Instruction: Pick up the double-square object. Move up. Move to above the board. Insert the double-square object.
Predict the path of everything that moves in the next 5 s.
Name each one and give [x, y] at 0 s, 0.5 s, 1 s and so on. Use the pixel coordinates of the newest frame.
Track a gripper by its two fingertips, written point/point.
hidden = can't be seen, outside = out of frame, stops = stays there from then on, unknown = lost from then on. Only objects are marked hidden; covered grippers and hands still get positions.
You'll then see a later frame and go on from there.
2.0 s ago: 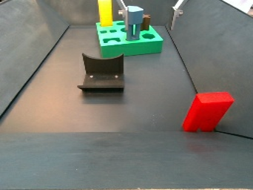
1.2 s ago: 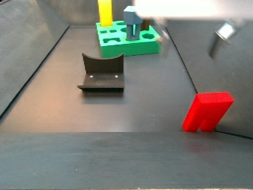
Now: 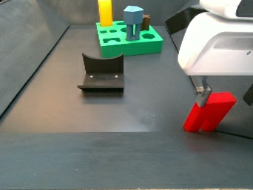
red double-square block: [209, 112] [209, 112] [210, 112] [210, 111] [213, 105] [218, 95] [226, 79] [236, 55] [245, 30] [250, 10] hidden
gripper: [203, 103]/[245, 102] [192, 104]/[232, 103] [203, 106]/[220, 105] [203, 104]/[221, 103] [203, 99]/[220, 98] [211, 87]/[230, 87] [218, 71]/[237, 70] [230, 45]/[250, 44] [248, 9]/outside outside outside

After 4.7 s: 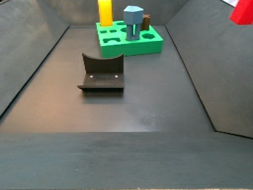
red double-square block: [252, 2] hidden hidden hidden hidden hidden hidden hidden [109, 6] [110, 13] [109, 17]
gripper: outside outside outside outside outside outside outside outside outside [105, 8]/[115, 8] [103, 10]/[113, 10]

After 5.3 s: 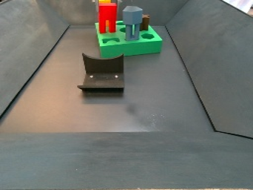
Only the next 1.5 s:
red double-square block: [108, 18] [113, 23] stops
green shape board: [128, 39] [132, 38] stops
yellow peg: [105, 13] [109, 12] stops
blue three-prong peg: [132, 22] [137, 21] stops
gripper: [102, 11]/[112, 11] [108, 16]/[117, 17] stops

